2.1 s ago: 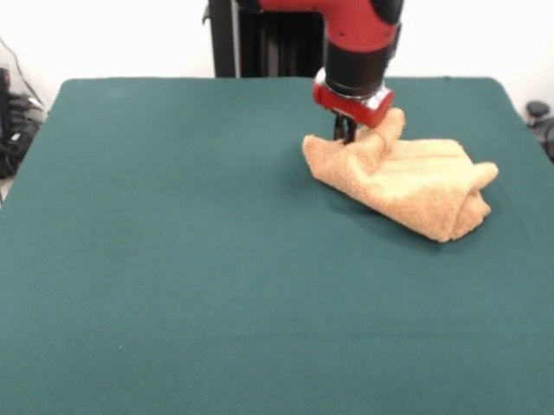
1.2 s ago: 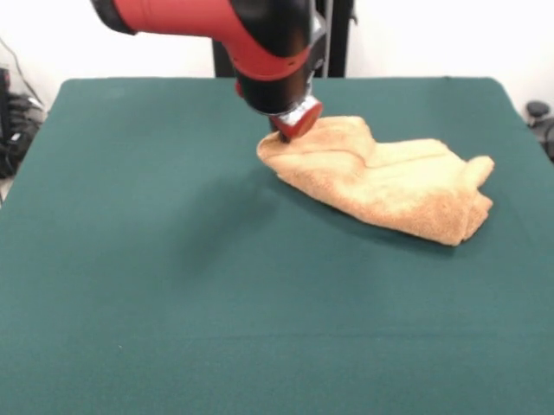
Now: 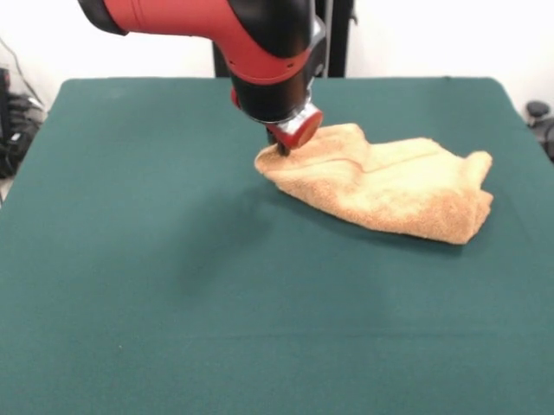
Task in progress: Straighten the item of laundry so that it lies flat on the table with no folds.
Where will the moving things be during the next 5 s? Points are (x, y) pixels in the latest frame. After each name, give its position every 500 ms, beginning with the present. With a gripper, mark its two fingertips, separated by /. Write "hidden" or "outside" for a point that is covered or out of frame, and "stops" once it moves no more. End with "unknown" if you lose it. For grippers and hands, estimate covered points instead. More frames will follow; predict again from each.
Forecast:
orange towel: (381, 182) (384, 174) (384, 173) (384, 173) (387, 168) (392, 164) (394, 160) (396, 154) (395, 148) (393, 147) (390, 150)
gripper: (279, 154)/(279, 154) (290, 120)/(290, 120) (293, 115)/(293, 115) (293, 114)/(293, 114) (301, 99)/(301, 99) (316, 81)/(316, 81) (318, 77)/(318, 77) (330, 62)/(330, 62) (330, 54)/(330, 54) (330, 51)/(330, 51) (323, 57)/(323, 57)

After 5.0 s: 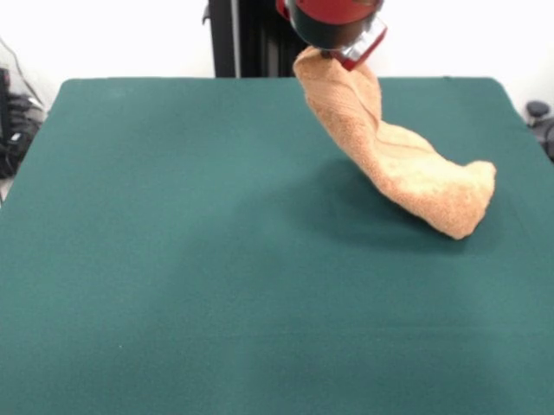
orange towel: (390, 150) (382, 159) (377, 171) (346, 182) (321, 185) (315, 183) (302, 190) (270, 213) (195, 274) (145, 328) (142, 330)
gripper: (323, 57)/(323, 57) (310, 75)/(310, 75) (290, 99)/(290, 99) (233, 136)/(233, 136) (195, 153)/(195, 153) (208, 132)/(208, 132) (189, 160)/(189, 160) (140, 262)/(140, 262) (32, 389)/(32, 389) outside outside

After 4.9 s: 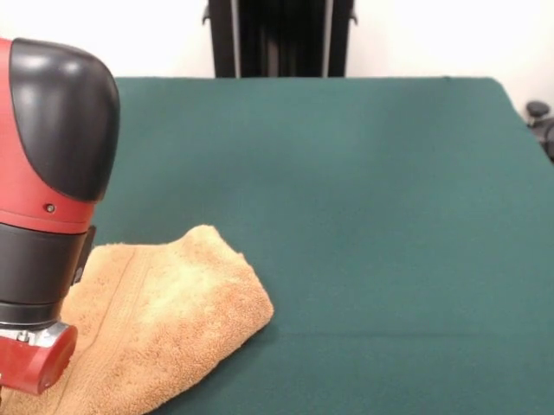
orange towel: (142, 330) (142, 330) (142, 330) (144, 329) (144, 329) (145, 327) (148, 325) (151, 323) (154, 320) (157, 319) (166, 314)
gripper: outside outside outside outside (62, 413)/(62, 413) (82, 412)/(82, 412) (100, 406)/(100, 406) (135, 385)/(135, 385) (156, 368)/(156, 368) (164, 365)/(164, 365) (194, 338)/(194, 338)

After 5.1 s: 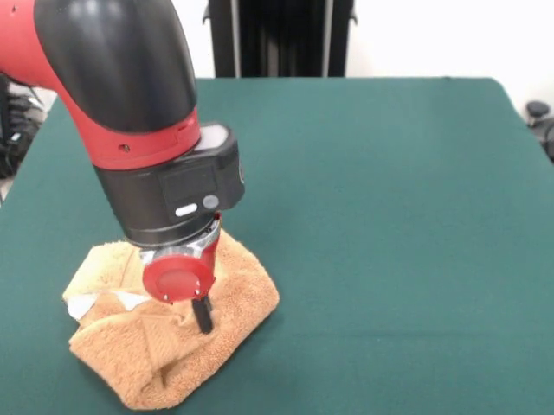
orange towel: (169, 312) (183, 305) (196, 300) (215, 293) (237, 286) (247, 284) (251, 283) (251, 284) (254, 284) (254, 285) (255, 290)
gripper: (205, 328)/(205, 328) (236, 308)/(236, 308) (255, 303)/(255, 303) (281, 289)/(281, 289) (326, 274)/(326, 274) (350, 273)/(350, 273) (358, 274)/(358, 274) (354, 285)/(354, 285) (363, 294)/(363, 294) (358, 307)/(358, 307) (359, 329)/(359, 329)

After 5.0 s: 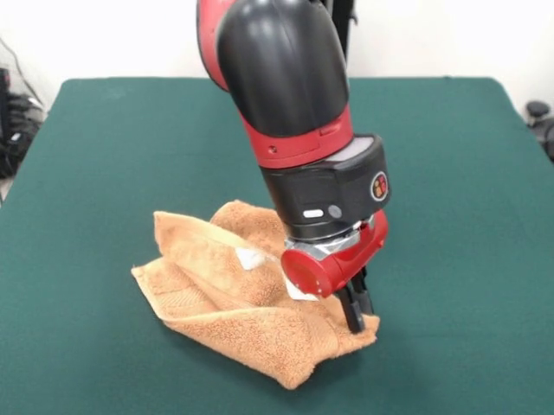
orange towel: (255, 290) (256, 290) (254, 288) (241, 284) (215, 276) (191, 264) (169, 265) (133, 272) (107, 277) (99, 278) (97, 277)
gripper: (359, 329)/(359, 329) (371, 345)/(391, 319) (369, 343)/(386, 317) (340, 326)/(356, 300) (295, 279)/(306, 252) (263, 228)/(269, 200) (212, 211)/(220, 184) (115, 218)/(117, 192) (41, 242)/(38, 217) (17, 232)/(17, 232) outside

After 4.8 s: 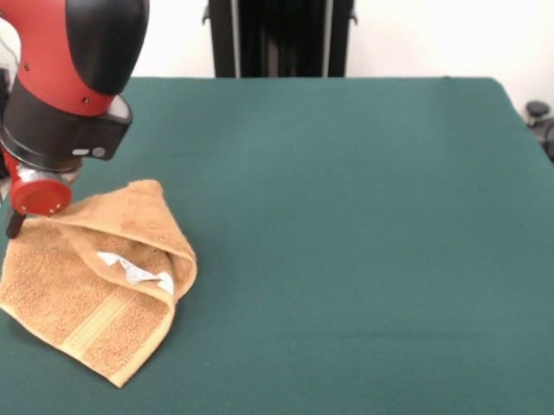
orange towel: (96, 278) (100, 275) (102, 274) (122, 273) (159, 274) (175, 275) (185, 270) (190, 269) (188, 273) (185, 277) (185, 277)
gripper: (6, 232)/(6, 232) outside outside (38, 228)/(38, 228) (91, 216)/(91, 216) (123, 204)/(123, 204) (143, 197)/(144, 195) (147, 208)/(160, 181) (124, 239)/(143, 215) (118, 252)/(134, 231) (119, 252)/(136, 232)

